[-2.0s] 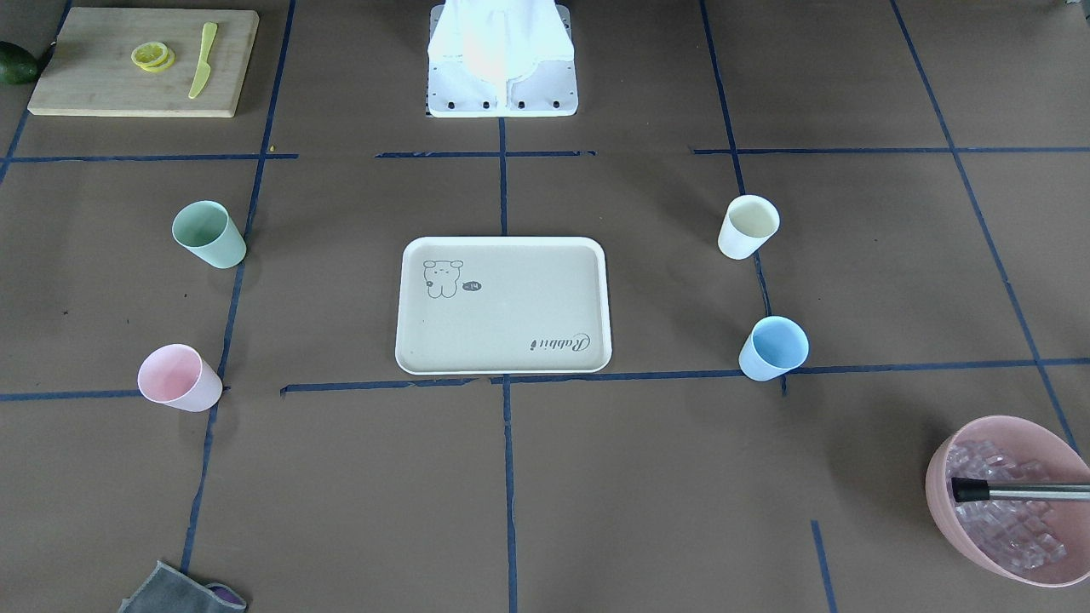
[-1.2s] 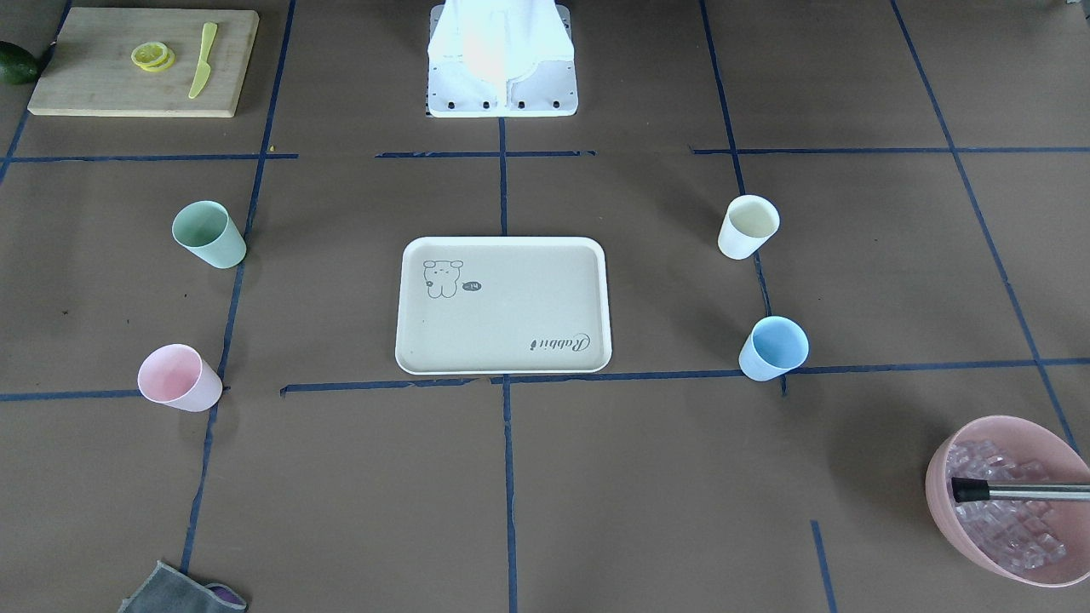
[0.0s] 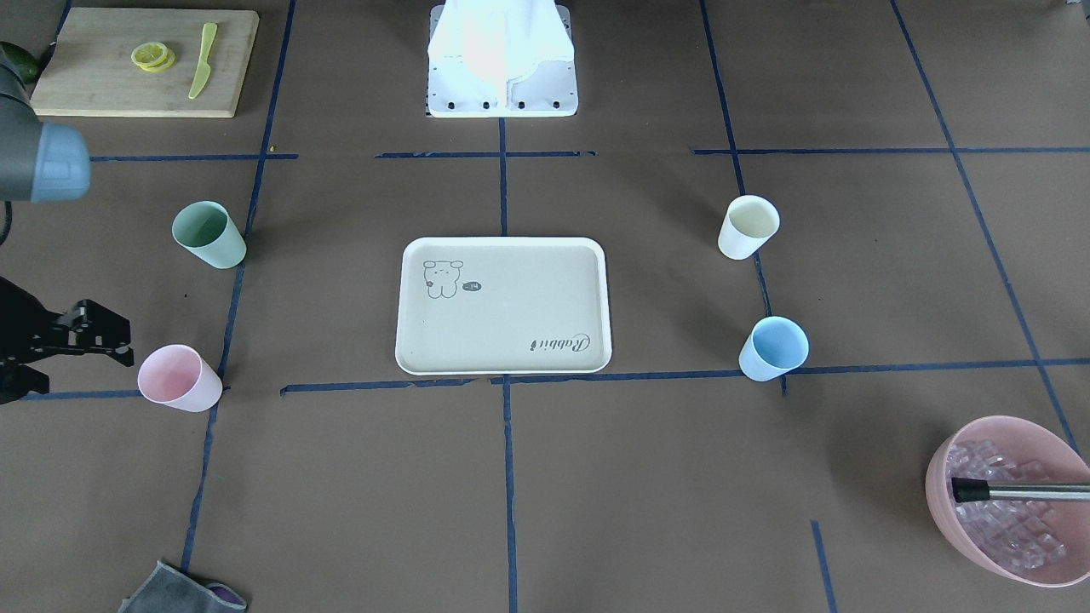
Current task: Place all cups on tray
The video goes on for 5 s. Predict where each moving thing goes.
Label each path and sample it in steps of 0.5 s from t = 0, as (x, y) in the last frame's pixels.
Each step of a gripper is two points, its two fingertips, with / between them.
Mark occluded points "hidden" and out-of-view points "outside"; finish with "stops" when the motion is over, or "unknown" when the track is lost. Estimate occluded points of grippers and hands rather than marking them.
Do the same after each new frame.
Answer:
pink cup: (179, 378) (179, 378) (179, 378) (217, 371) (313, 352) (403, 334) (442, 323) (439, 324) (433, 326) stops
robot's left gripper: outside outside outside outside outside outside outside outside outside outside/(1047, 233) (918, 216)/(854, 215)
robot's right gripper: (128, 359)/(50, 385) (175, 370)/(104, 391) (175, 374)/(115, 392) (164, 384)/(151, 387) (221, 369)/(219, 369) (378, 334)/(376, 334) (421, 319)/(419, 319) (407, 323)/(403, 322) (394, 331)/(350, 329) (215, 336)/(140, 348) (22, 303)/outside

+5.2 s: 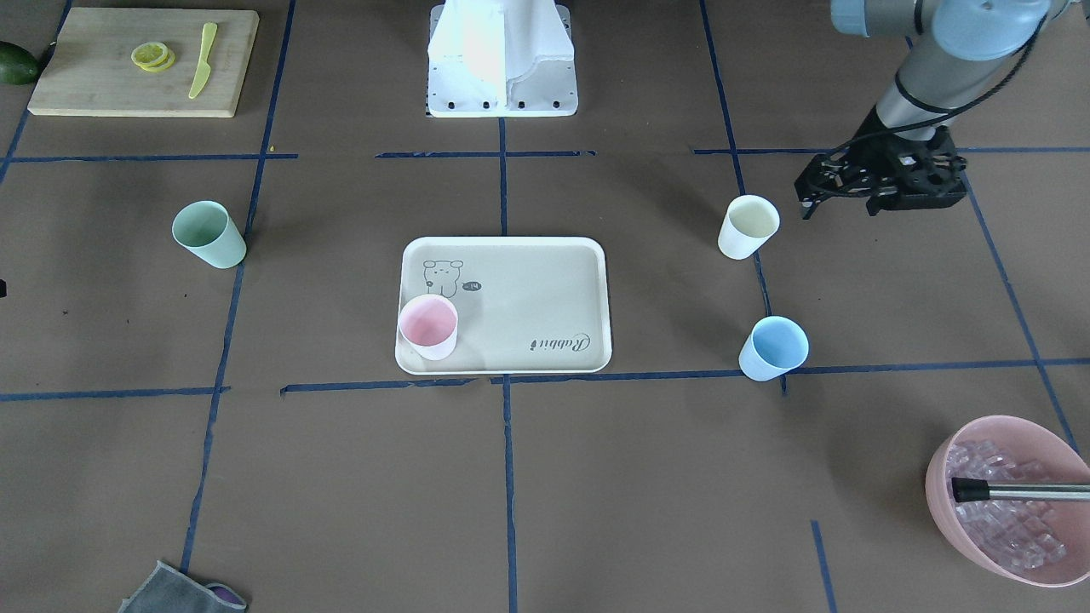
cream cup: (748, 226) (748, 226) (748, 226) (742, 226) (692, 224) (643, 228) (595, 242) (579, 248) stops
robot's left gripper: (866, 213)/(805, 216) (810, 206)/(755, 212) (804, 216)/(753, 223) (784, 229)/(756, 233) (743, 221)/(741, 222) (648, 223)/(646, 224) (598, 236)/(596, 237) (608, 236)/(587, 243) (666, 209)/(607, 221) (731, 194)/(668, 199) (736, 193)/(673, 198)
robot's right gripper: (3, 293)/outside outside outside outside outside outside (0, 290)/outside (2, 287)/outside (26, 275)/outside (125, 233)/(54, 243) (180, 217)/(116, 226)

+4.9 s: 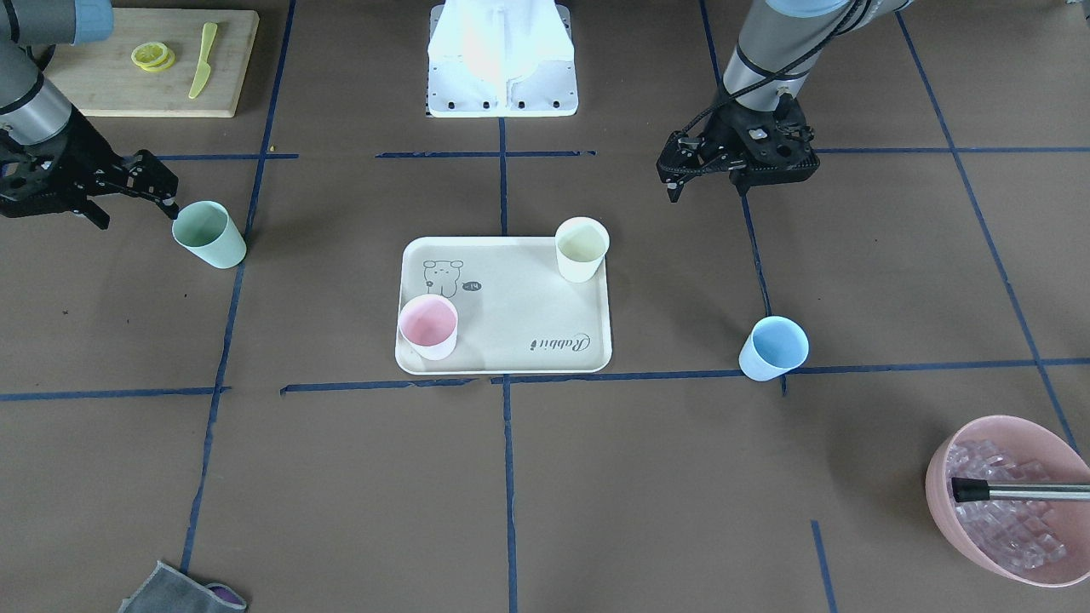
green cup: (209, 233) (209, 233) (236, 231) (266, 228) (311, 230) (367, 236) (423, 243) stops
robot's left gripper: (736, 193)/(672, 198) (736, 193)/(674, 198) (737, 194)/(674, 199) (737, 194)/(674, 199) (736, 193)/(673, 199) (736, 194)/(673, 200) (735, 194)/(673, 200) (736, 195)/(674, 201) (763, 210)/(698, 216) (851, 287)/(785, 297) (867, 338)/(805, 347)
robot's right gripper: (173, 217)/(109, 226) (191, 222)/(133, 230) (194, 232)/(173, 235) (218, 230)/(217, 230) (331, 221)/(329, 221) (409, 225)/(408, 225) (406, 238)/(405, 238) (411, 245)/(388, 242) (344, 260)/(279, 259) (160, 269)/(86, 283) (106, 264)/(30, 282)

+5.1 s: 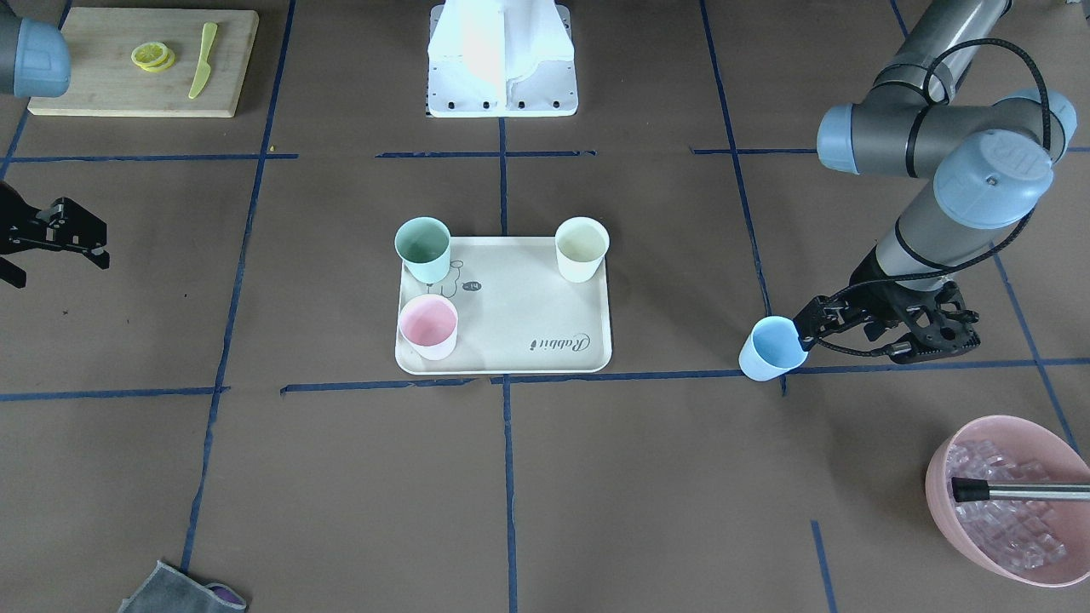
blue cup: (773, 347) (769, 347) (765, 347) (750, 345) (647, 328) (581, 316) (575, 315) stops
robot's left gripper: (866, 339)/(804, 347) (847, 336)/(787, 344) (813, 342)/(765, 349) (777, 350)/(774, 350) (681, 335)/(679, 335) (590, 309)/(588, 309) (605, 306)/(576, 316) (709, 290)/(649, 302) (925, 288)/(856, 281) outside/(1043, 236) outside/(1083, 204)
robot's right gripper: (105, 264)/(29, 282) (104, 264)/(27, 282) (104, 264)/(28, 281) (104, 264)/(28, 281) (103, 264)/(27, 281) (103, 264)/(27, 281) (104, 264)/(27, 280) (75, 260)/outside outside outside outside

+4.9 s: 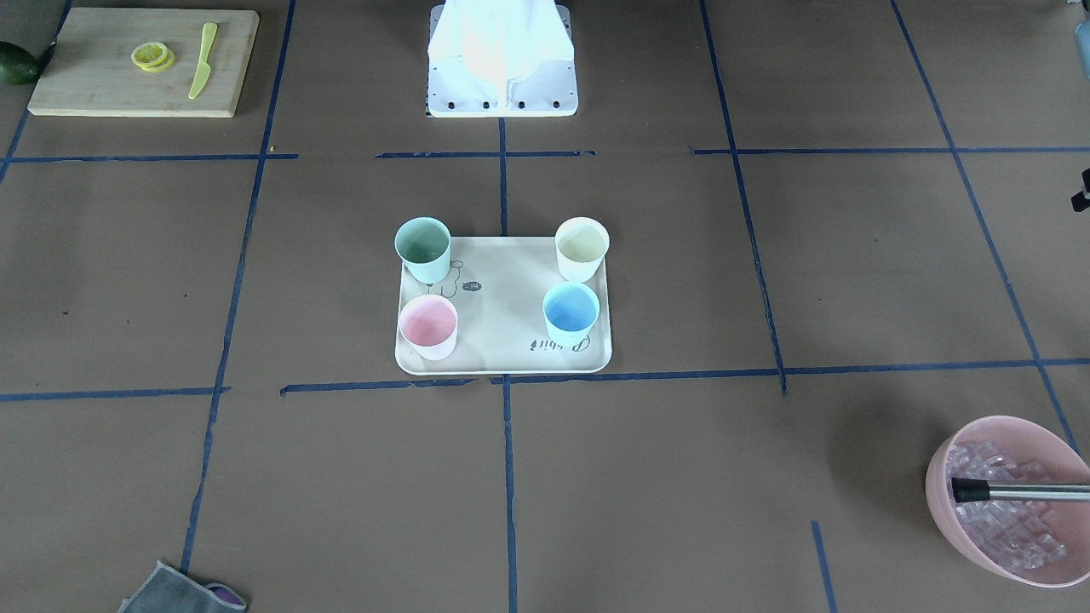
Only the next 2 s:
robot's left gripper: outside/(1078, 208) outside stops

